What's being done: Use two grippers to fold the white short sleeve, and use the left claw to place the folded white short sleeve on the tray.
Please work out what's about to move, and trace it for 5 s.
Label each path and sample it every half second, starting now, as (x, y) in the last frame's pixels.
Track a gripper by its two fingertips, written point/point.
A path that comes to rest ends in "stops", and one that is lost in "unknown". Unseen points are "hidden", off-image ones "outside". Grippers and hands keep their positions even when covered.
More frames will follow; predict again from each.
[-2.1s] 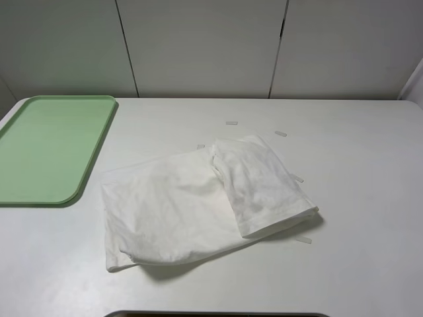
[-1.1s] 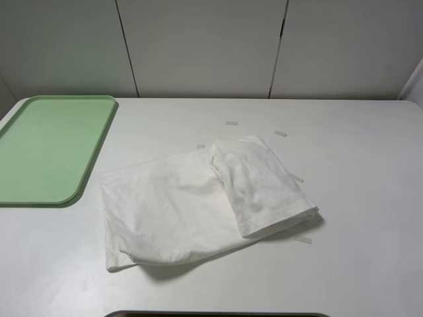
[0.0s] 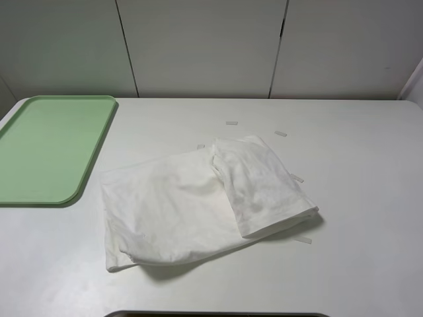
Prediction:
white short-sleeve shirt: (202, 203) (202, 203) (202, 203) (202, 203) (202, 203) (202, 203) (199, 203) (176, 203) (121, 198) (135, 205) (158, 206)
left gripper: outside outside (82, 176)/(36, 195) (104, 188)/(60, 211) (130, 200)/(89, 227) (142, 211)/(111, 228) (127, 223)/(121, 226) (98, 206)/(93, 207) (46, 165)/(43, 166) (85, 169)/(82, 170) (135, 158)/(132, 159)

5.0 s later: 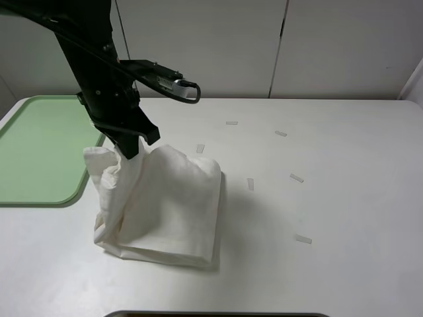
white short-sleeve shirt: (157, 206) (169, 212) (180, 214) (184, 210) (189, 206) stops
left gripper: (132, 157)/(129, 157) (167, 174)/(164, 174) (202, 190)/(194, 188) (235, 205)/(218, 197) (268, 220)/(241, 206) (270, 177)/(241, 165) (208, 151)/(175, 152) (160, 182)/(128, 188) (157, 199)/(124, 202) (167, 186)/(136, 192) (178, 191)/(157, 197)

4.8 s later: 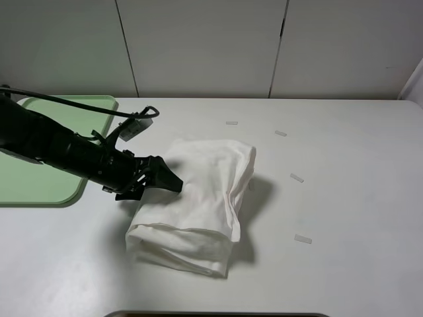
white short-sleeve shirt: (192, 207) (190, 207) (153, 184) (107, 156) (69, 134) (55, 134) (45, 136) (43, 144) (40, 145) stops
left gripper: (181, 188)/(151, 196) (174, 195)/(164, 198) (141, 176)/(135, 178) (101, 150)/(96, 153) (68, 131)/(64, 134) (55, 134)/(51, 137) (43, 136)/(39, 139) (46, 127)/(30, 136) (26, 85)/(9, 95) outside outside

